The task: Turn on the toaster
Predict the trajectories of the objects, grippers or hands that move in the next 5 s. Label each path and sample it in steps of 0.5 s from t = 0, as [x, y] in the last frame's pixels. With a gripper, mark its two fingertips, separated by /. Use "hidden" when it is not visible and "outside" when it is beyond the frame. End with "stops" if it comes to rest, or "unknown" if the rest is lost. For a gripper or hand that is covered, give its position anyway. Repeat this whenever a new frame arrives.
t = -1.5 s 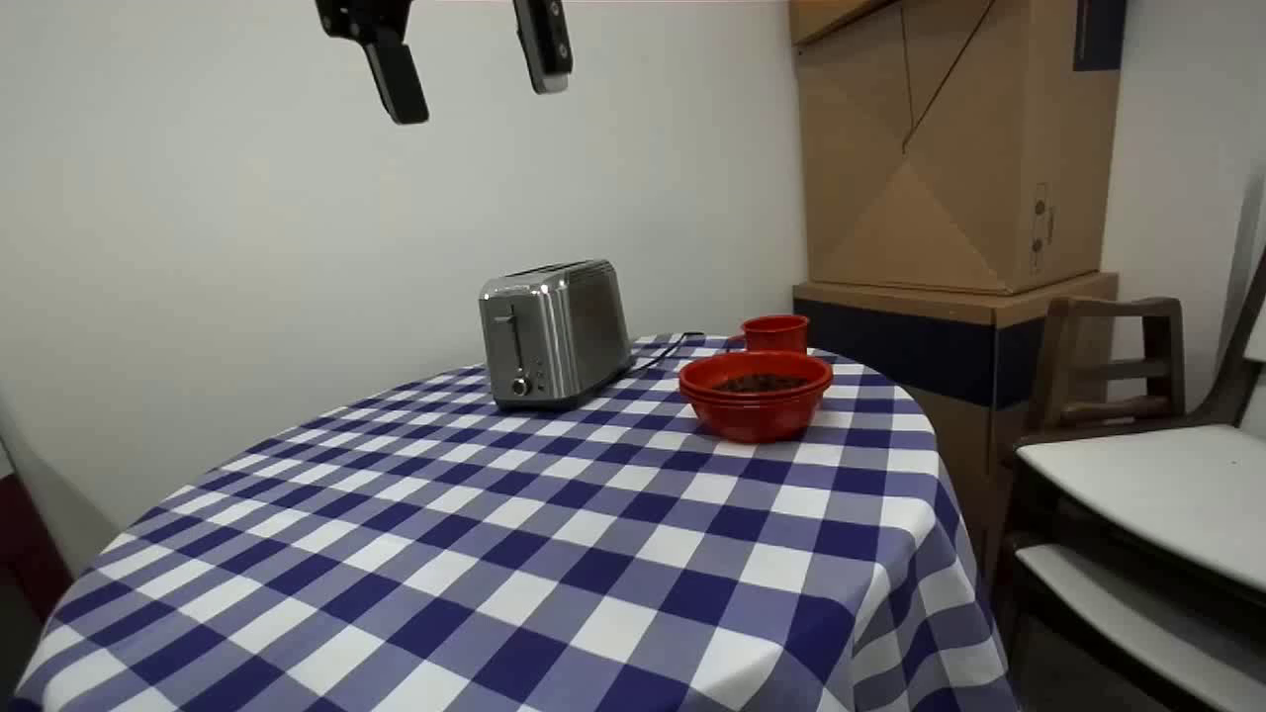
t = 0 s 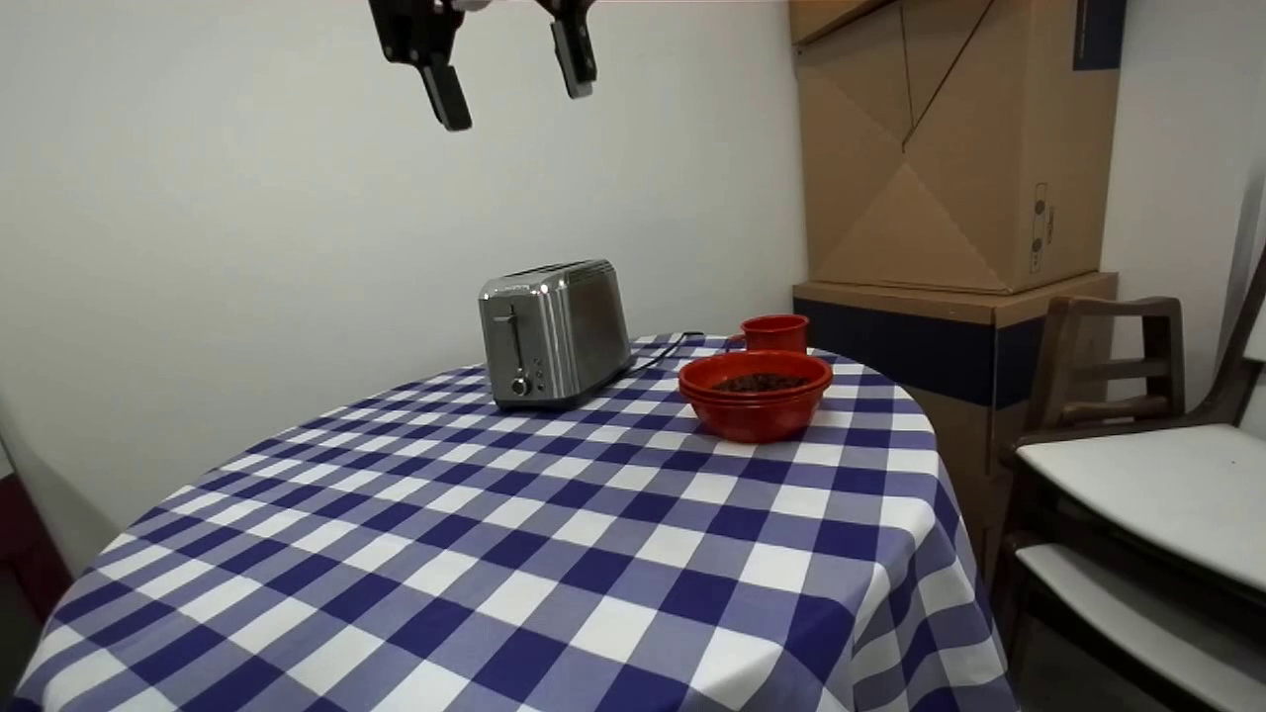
toaster lever: [502, 318] [502, 318] [502, 318] [502, 318] [502, 318] [502, 318] [502, 318] [508, 328] [517, 343] [526, 359] [526, 360]
gripper: [579, 96]/[467, 130] [586, 154]/[499, 177] [554, 207]/[504, 217] [528, 235]/[522, 236] [517, 257]/[516, 258] [521, 282]/[520, 282] [508, 298]/[507, 299] [518, 325]/[517, 325] [533, 353]/[533, 353] stops

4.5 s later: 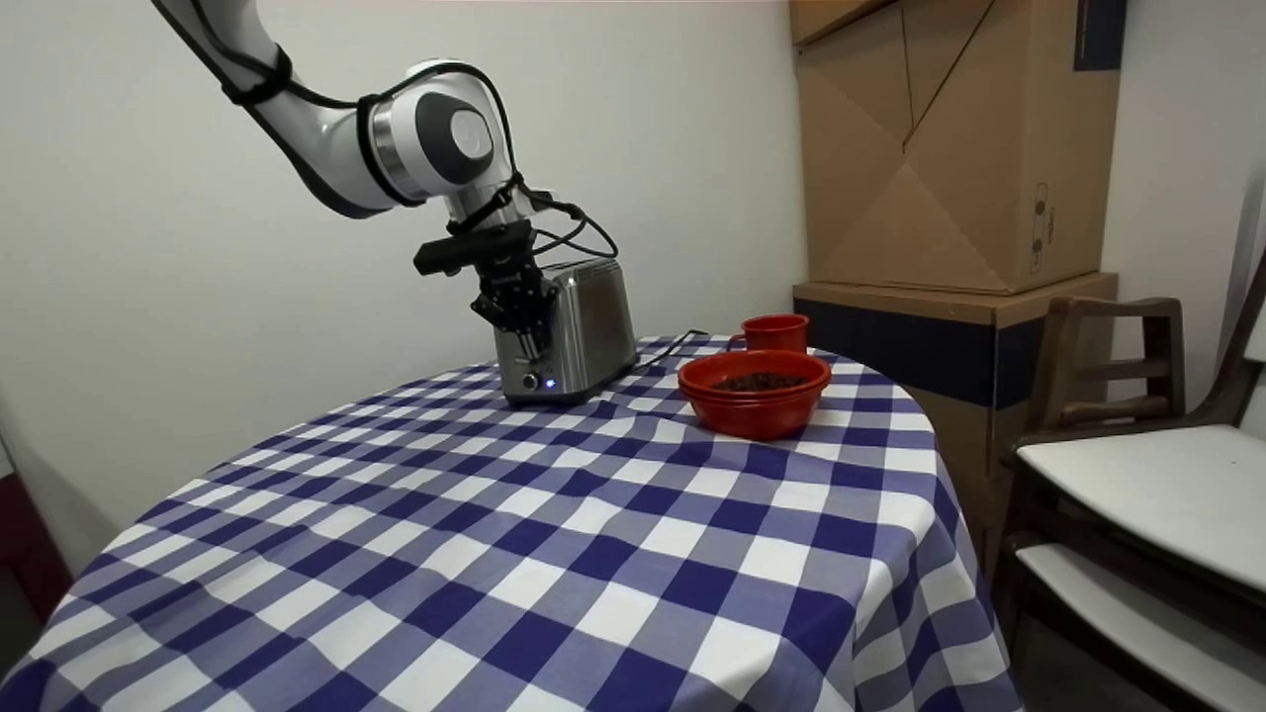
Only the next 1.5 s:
gripper: [538, 358]/[537, 358] [539, 359]/[538, 359] [563, 342]/[536, 348] [575, 275]/[510, 291]

